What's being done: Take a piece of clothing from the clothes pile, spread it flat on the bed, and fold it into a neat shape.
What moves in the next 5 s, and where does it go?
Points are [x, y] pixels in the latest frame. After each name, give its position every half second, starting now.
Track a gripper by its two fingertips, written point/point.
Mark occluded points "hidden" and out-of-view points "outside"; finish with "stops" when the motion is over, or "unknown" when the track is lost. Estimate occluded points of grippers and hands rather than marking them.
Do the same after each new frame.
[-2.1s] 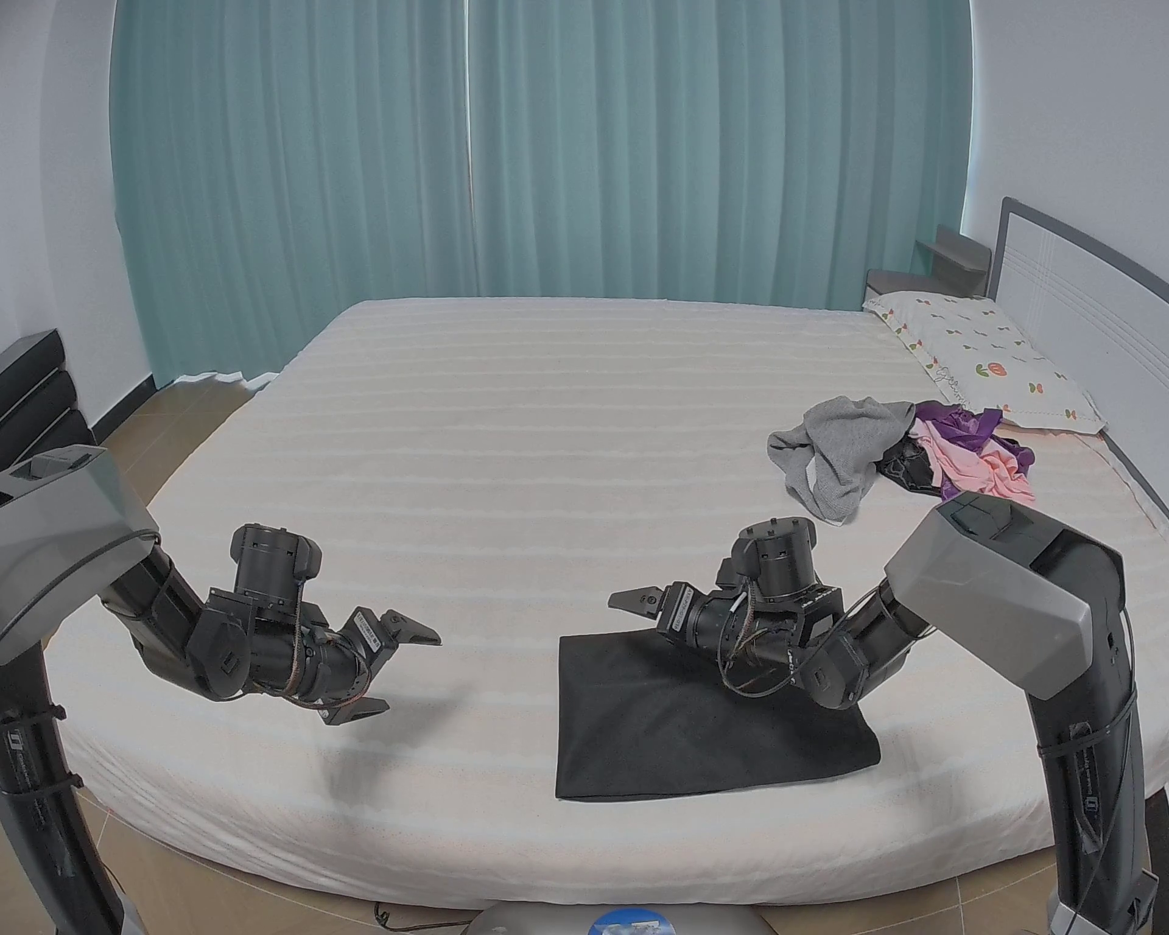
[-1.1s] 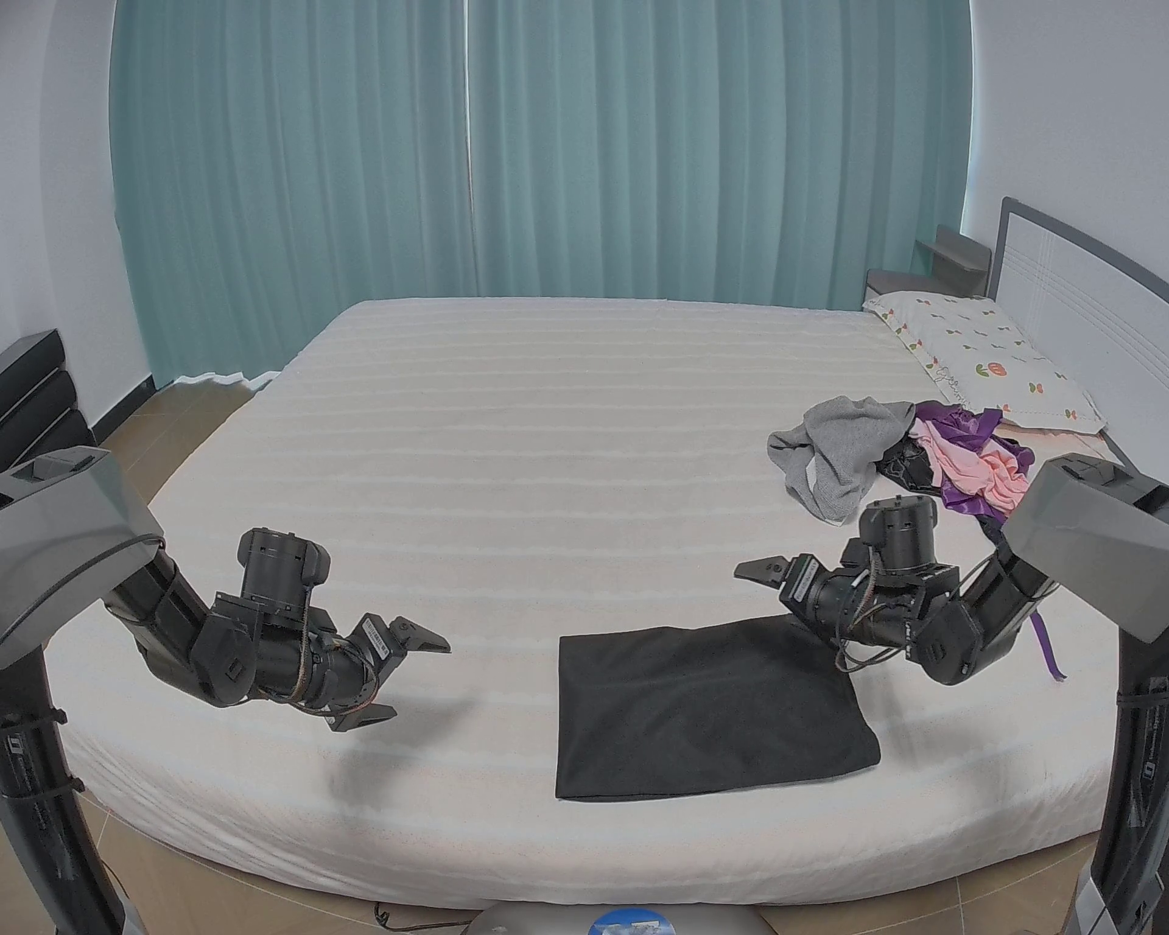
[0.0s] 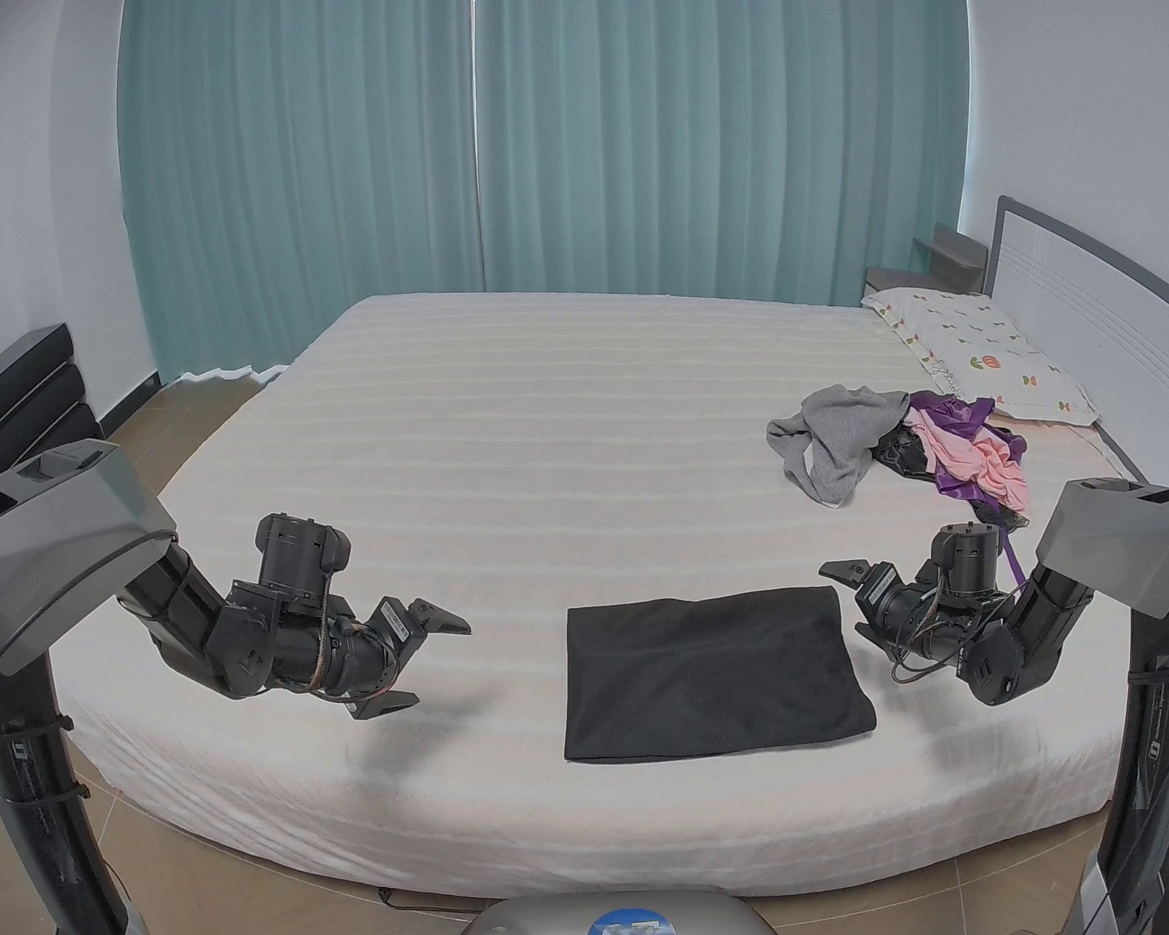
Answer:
folded black garment: [712, 676] [659, 679] [652, 684] [645, 688] [637, 692] [636, 692] [635, 692] [634, 692] [632, 694] [626, 695] [620, 696]
robot's left gripper: [415, 698]/[464, 631] [421, 686]/[471, 620] [443, 672]/[508, 637] [478, 686]/[547, 657] [508, 677]/[518, 673] [506, 677]/[512, 674] [503, 673]/[508, 671] [502, 668]/[507, 665] [497, 665]/[503, 662] [488, 665]/[493, 662] [481, 667]/[486, 663]

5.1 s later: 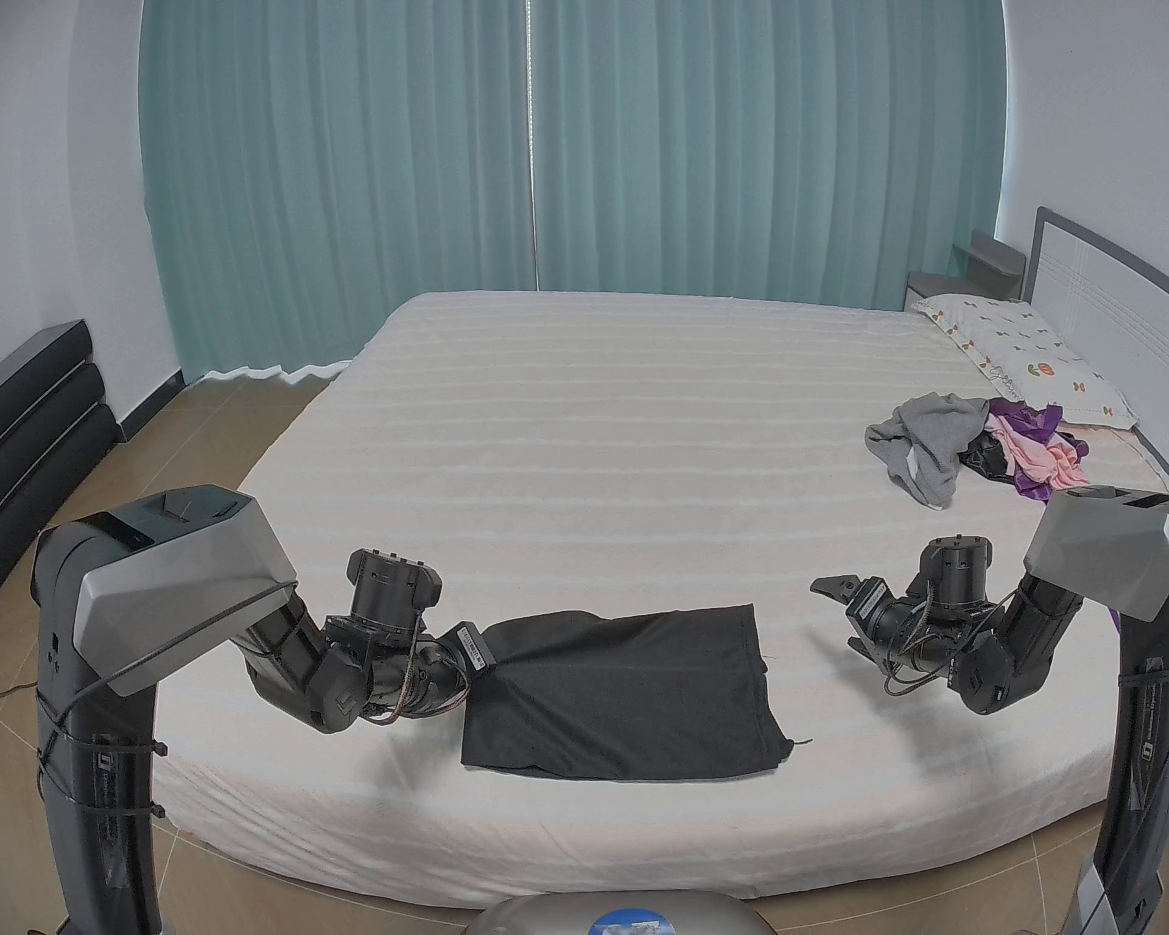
robot's left gripper: [480, 669]/[485, 666] [480, 670]/[485, 666] [453, 687]/[514, 639] [444, 703]/[503, 650] [351, 660]/[401, 591] [190, 554]/[257, 489] [20, 560]/[90, 519] outside outside/[16, 731] [31, 760]/[111, 800] [36, 766]/[112, 801]
robot's right gripper: [815, 590]/[851, 644] [815, 591]/[851, 644] [814, 592]/[850, 645] [790, 609]/[830, 660] [816, 587]/[867, 630] [967, 521]/[1021, 552] [1082, 640]/[1135, 635] [1138, 756]/outside outside [1120, 764]/outside [1127, 756]/outside

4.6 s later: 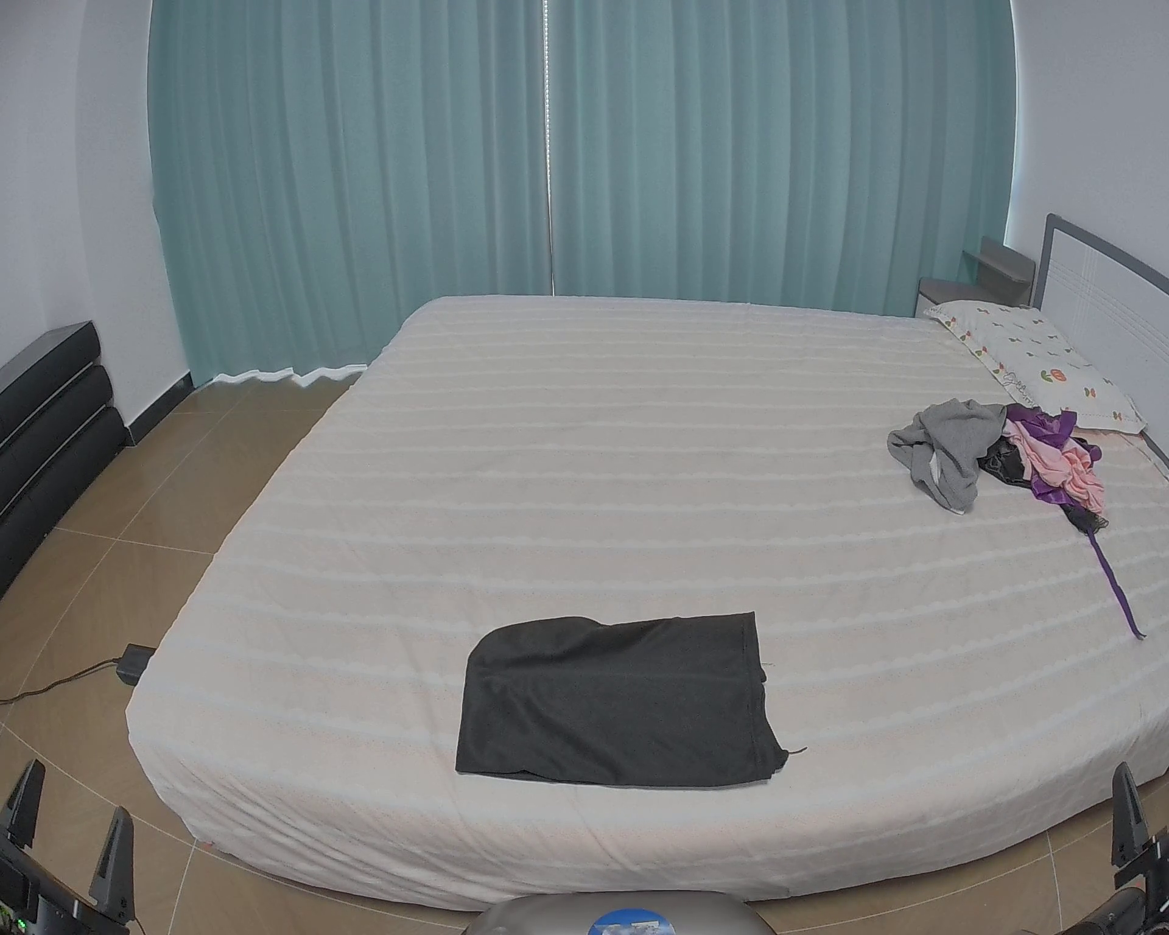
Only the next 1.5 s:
robot's left gripper: [42, 764]/[123, 810] [39, 767]/[116, 804] [27, 764]/[102, 793] [55, 778]/[136, 821]
robot's right gripper: [1119, 764]/outside [1126, 757]/outside [1095, 789]/[1162, 740] [1094, 790]/[1158, 743]

